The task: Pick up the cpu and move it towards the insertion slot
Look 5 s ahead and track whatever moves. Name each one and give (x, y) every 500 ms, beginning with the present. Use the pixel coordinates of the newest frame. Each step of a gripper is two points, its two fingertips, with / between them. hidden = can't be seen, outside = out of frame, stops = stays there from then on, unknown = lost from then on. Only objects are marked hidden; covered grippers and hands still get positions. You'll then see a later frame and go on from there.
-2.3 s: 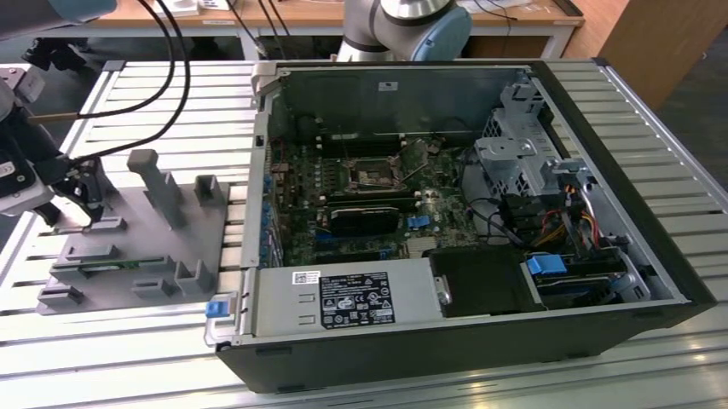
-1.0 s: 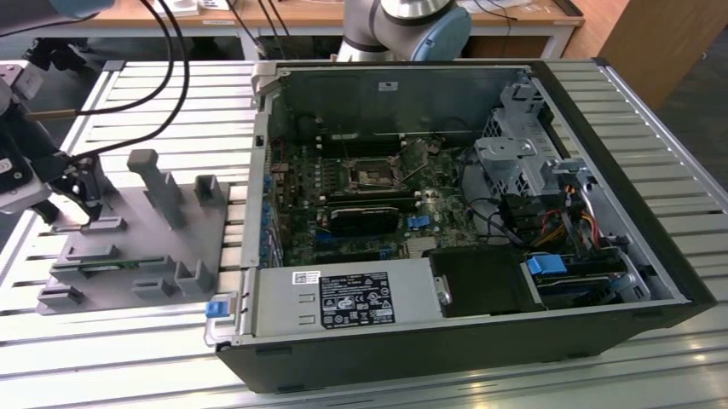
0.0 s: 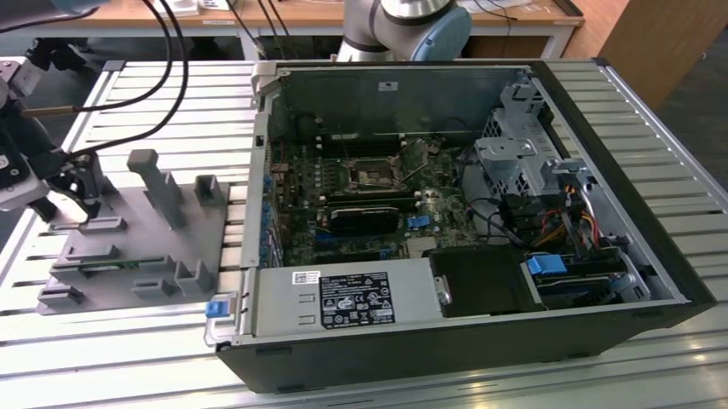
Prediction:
silver square CPU: (68, 215) (68, 214) (67, 212) (66, 211) (65, 210) (64, 209) (62, 208) (61, 206) (59, 205) stops
gripper: (91, 212)/(54, 215) (90, 211)/(53, 214) (89, 210)/(52, 213) (89, 209)/(51, 212) (88, 209)/(50, 211) (87, 207)/(49, 210) (86, 206)/(48, 209) (85, 205)/(46, 208) (83, 203)/(44, 205) stops

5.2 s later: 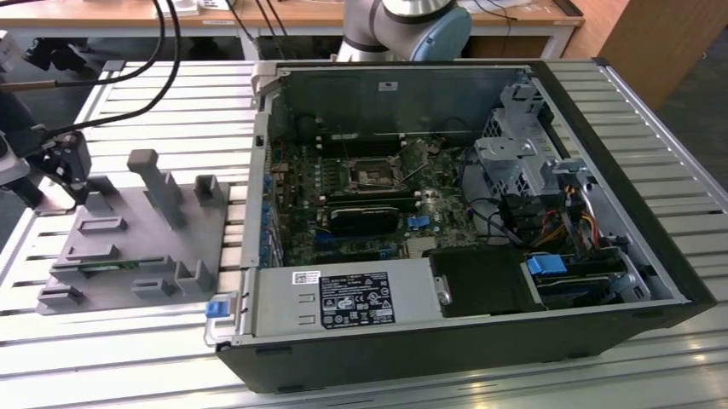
silver square CPU: (55, 201) (53, 200) (52, 198) (51, 197) (49, 196) (47, 193) (45, 191) (43, 189) (41, 186) (38, 184) (36, 181)
gripper: (79, 198)/(40, 201) (78, 197)/(38, 199) (76, 195)/(36, 198) (75, 194)/(35, 197) (74, 192)/(34, 195) (72, 191)/(32, 193) (71, 189)/(30, 191) (69, 186)/(28, 189) (67, 184)/(25, 186) (64, 181)/(23, 184) (63, 179)/(21, 182)

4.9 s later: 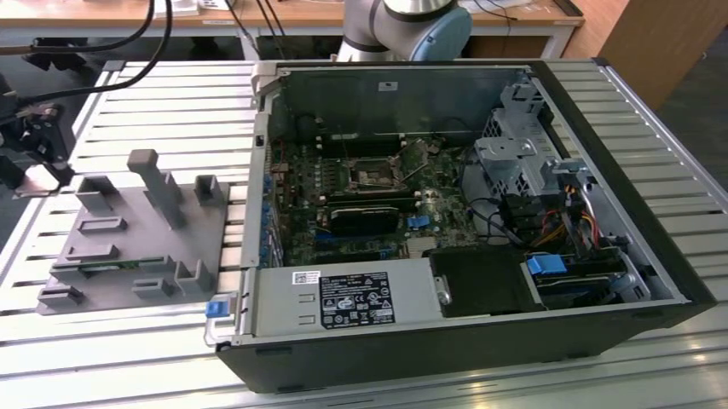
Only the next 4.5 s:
silver square CPU: (36, 182) (34, 179) (32, 176) (30, 174) (28, 172) (26, 169) (25, 168) stops
gripper: (63, 179)/(21, 182) (61, 177)/(19, 180) (59, 175)/(16, 177) (57, 172)/(14, 175) (55, 170)/(12, 173) (54, 168)/(11, 171) (53, 167)/(9, 169) stops

